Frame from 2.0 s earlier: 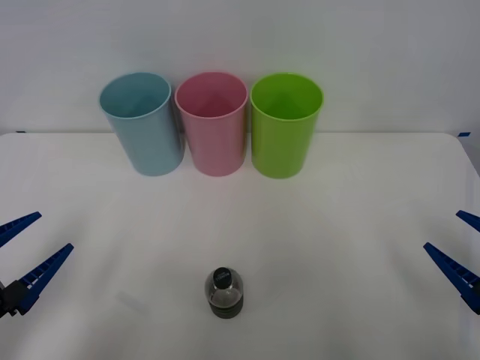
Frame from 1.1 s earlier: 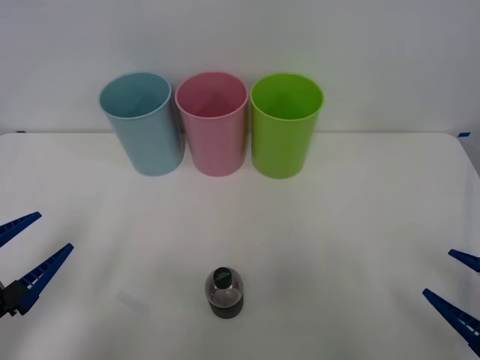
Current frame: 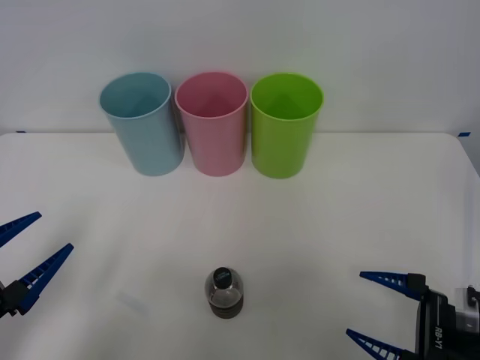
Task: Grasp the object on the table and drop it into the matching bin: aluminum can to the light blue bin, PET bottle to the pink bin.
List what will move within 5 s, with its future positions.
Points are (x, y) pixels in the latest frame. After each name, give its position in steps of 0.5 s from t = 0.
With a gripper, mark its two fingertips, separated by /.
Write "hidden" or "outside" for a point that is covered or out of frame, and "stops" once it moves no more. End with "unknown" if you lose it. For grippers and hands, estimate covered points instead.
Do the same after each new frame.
clear plastic bottle with black cap: (224, 292) (224, 292) (224, 292) (224, 292) (224, 292) (224, 292) (224, 292) (224, 292) (224, 290) (225, 286) (247, 254)
robot's right gripper: (352, 328)/(364, 276) (313, 329)/(325, 274) (278, 328)/(293, 275) (246, 323)/(264, 272) (220, 321)/(242, 271) (205, 312)/(230, 264) (197, 309)/(224, 263) (198, 307)/(223, 264) (206, 290)/(214, 277) (205, 284)/(213, 271) (226, 251)/(234, 238)

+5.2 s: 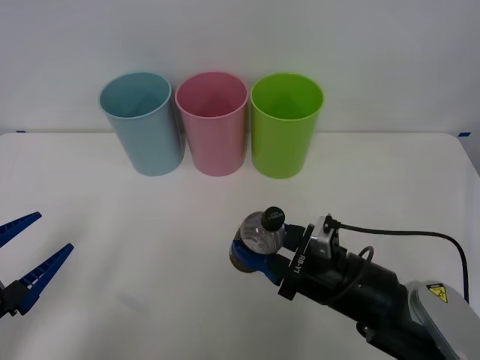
clear plastic bottle with black cap: (257, 241) (249, 191) (242, 141) (231, 96) (216, 65) (209, 49) (208, 43) (209, 41) hidden hidden hidden
robot's right gripper: (236, 234)/(244, 222) (250, 186)/(259, 176) (227, 131)/(237, 123) (209, 83)/(219, 77) (194, 52)/(205, 49) (190, 36)/(202, 35) (193, 31)/(205, 30) (192, 31)/(207, 29) (180, 32)/(223, 28) (190, 37)/(232, 32) (204, 60)/(245, 49)

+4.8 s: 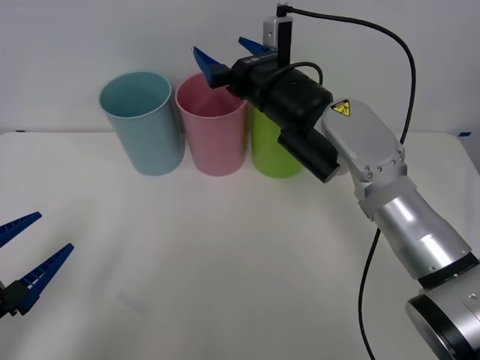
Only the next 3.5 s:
robot's right gripper: (196, 48)/(238, 39) (220, 84)/(260, 69) (245, 137)/(283, 114) (275, 191)/(310, 162) (306, 228)/(339, 193) (335, 263)/(361, 223) (371, 287)/(392, 245) (395, 300)/(416, 261)

